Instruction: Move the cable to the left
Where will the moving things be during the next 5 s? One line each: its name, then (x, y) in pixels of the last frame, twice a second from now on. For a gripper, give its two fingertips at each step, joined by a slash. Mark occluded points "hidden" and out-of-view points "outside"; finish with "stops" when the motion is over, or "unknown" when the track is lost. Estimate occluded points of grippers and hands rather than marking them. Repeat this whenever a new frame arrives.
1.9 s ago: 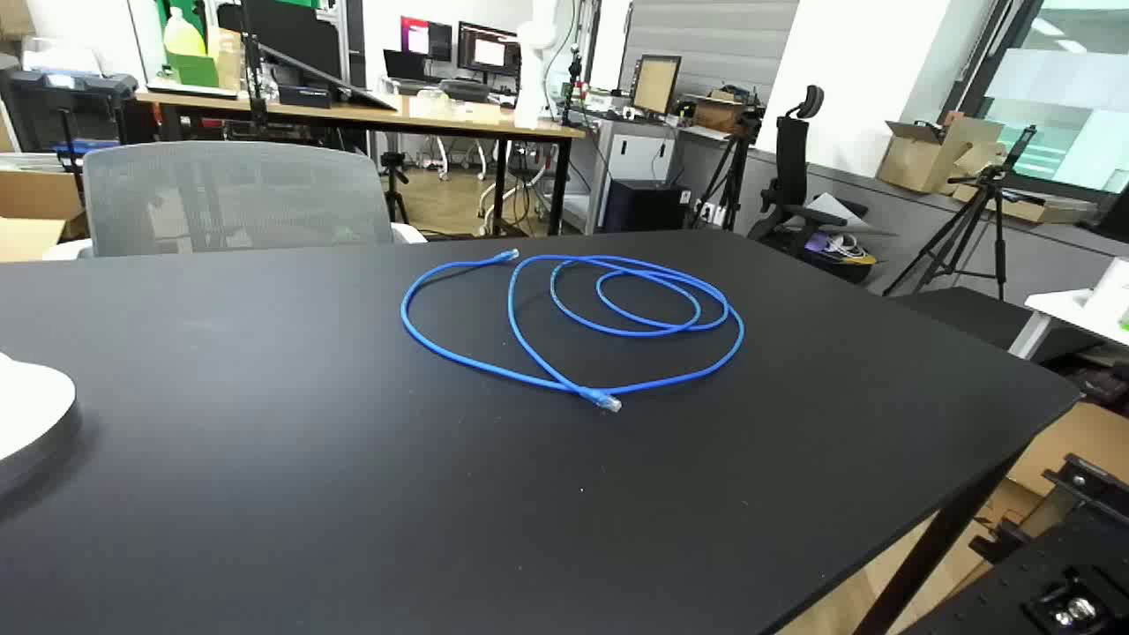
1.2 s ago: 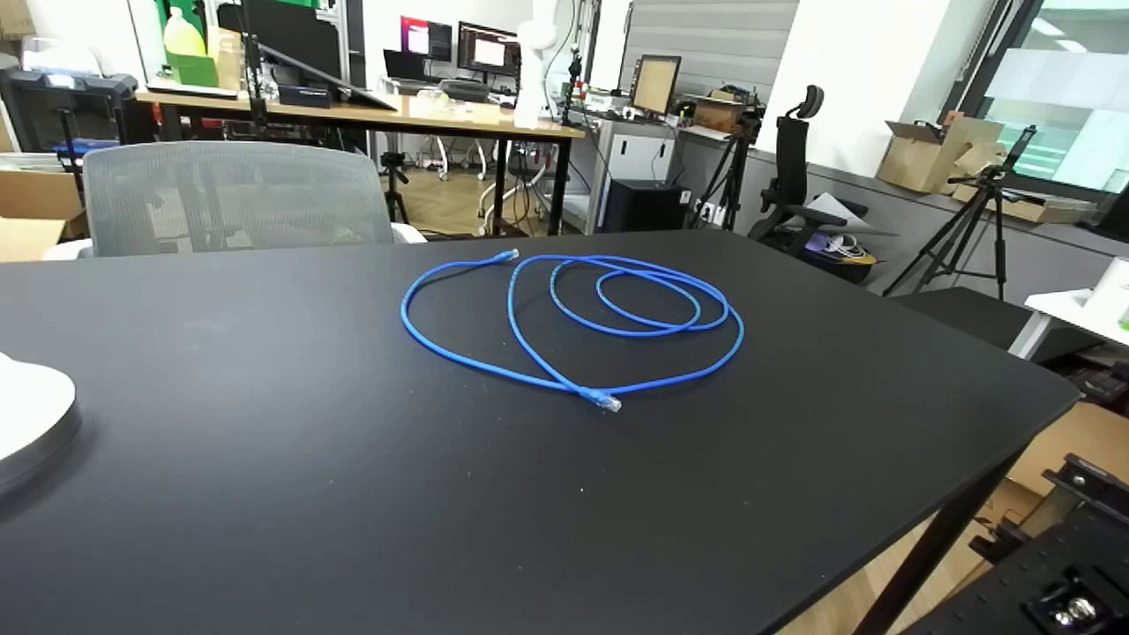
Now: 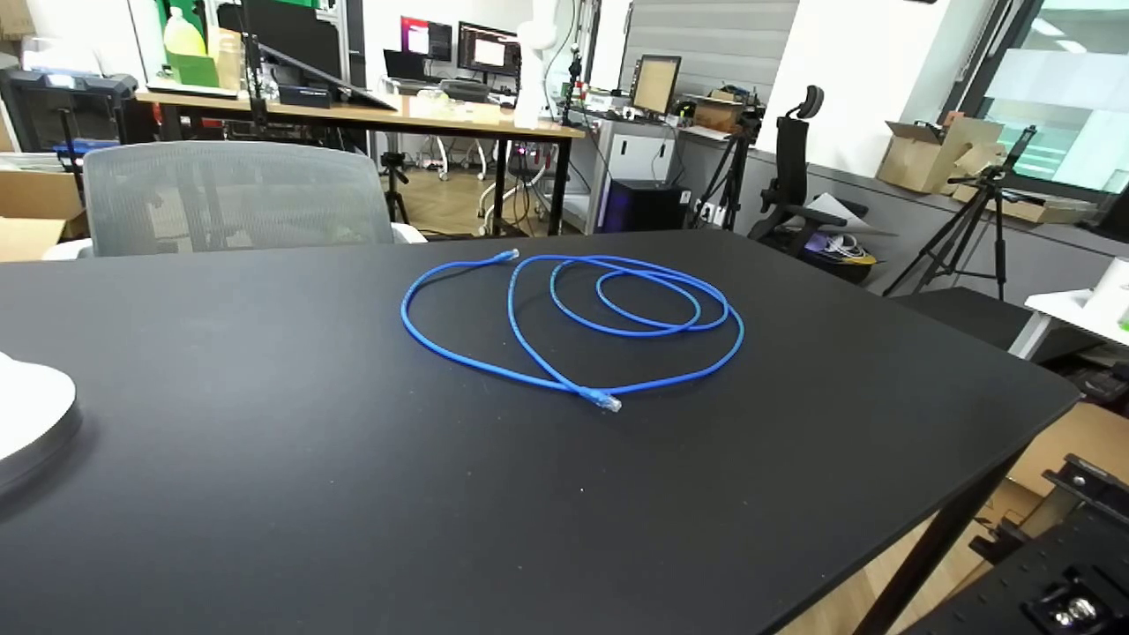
gripper: outside (934, 51)/(873, 32) (959, 118)/(891, 110) (908, 131)/(841, 131) (898, 153)/(829, 152) (837, 221)/(772, 224) (739, 247)/(685, 247) (722, 260)/(670, 261) (726, 283)/(675, 284) (725, 298)/(678, 299) (711, 306)/(690, 307)

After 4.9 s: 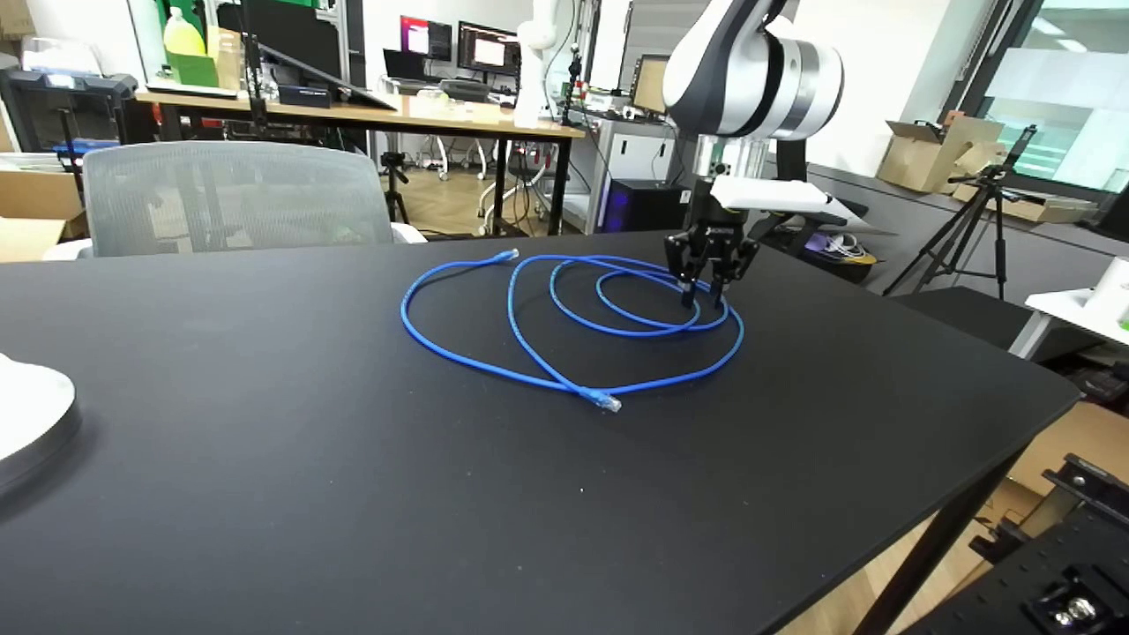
gripper: (712, 306)/(689, 306) (703, 310)/(703, 310) (709, 312)/(702, 312) (726, 306)/(690, 306) (729, 297)/(676, 295) (710, 304)/(682, 302) (705, 314)/(704, 314) (708, 317)/(706, 317) (725, 318)/(706, 317) (716, 318)/(716, 318) (691, 281)/(691, 281)

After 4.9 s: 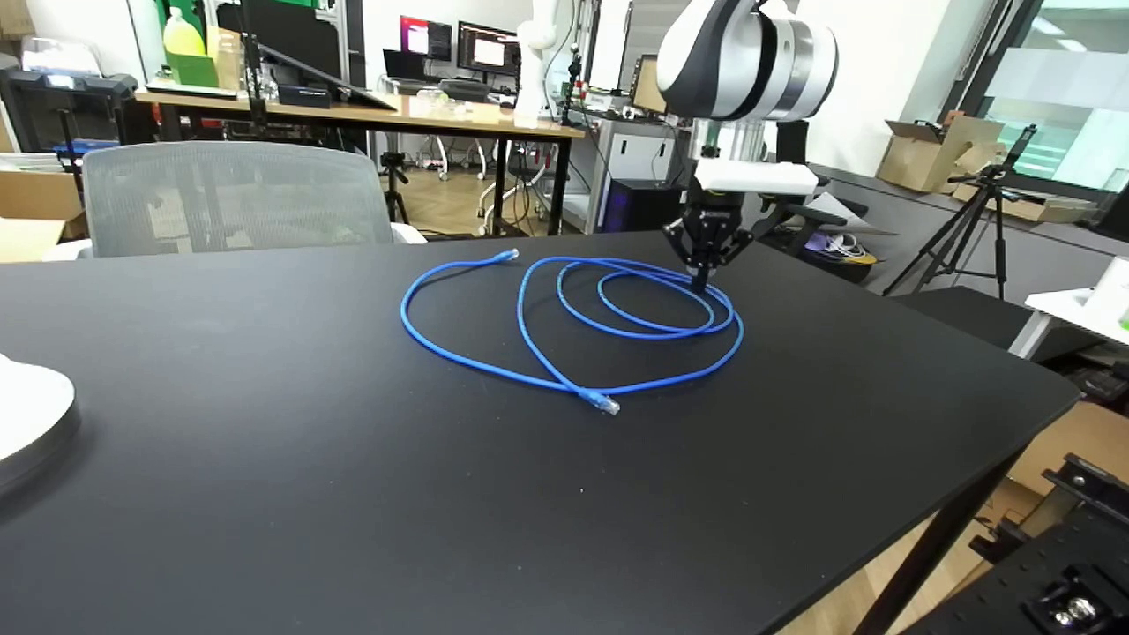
blue ethernet cable: (579, 328) (579, 328) (579, 328) (579, 328) (579, 328) (578, 327) (577, 327) (575, 325) (573, 321) (570, 303) (560, 313)
gripper: (698, 290)/(697, 290) (677, 256)/(663, 256) (736, 277)/(692, 278) (747, 286)/(690, 287) (752, 290)/(695, 292) (734, 308)/(680, 311) (709, 309)/(672, 311) (693, 303)/(685, 304) (682, 283)/(678, 283) (619, 231)/(616, 232) (558, 247)/(555, 247)

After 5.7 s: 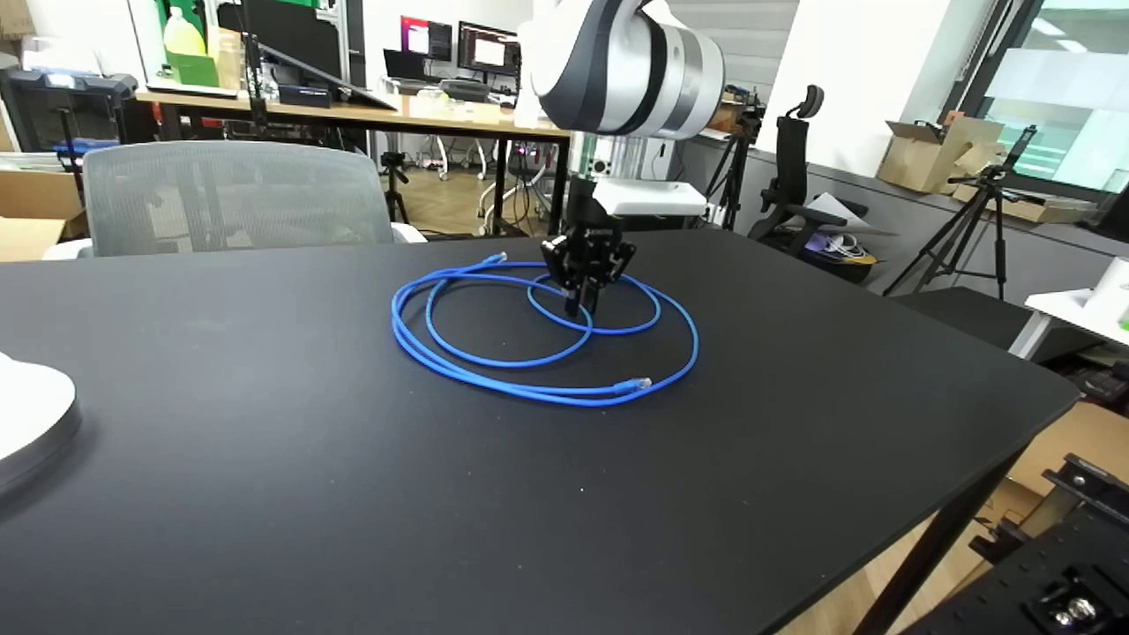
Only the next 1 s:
gripper: (587, 311)/(573, 313) (616, 296)/(571, 299) (653, 262)/(592, 264)

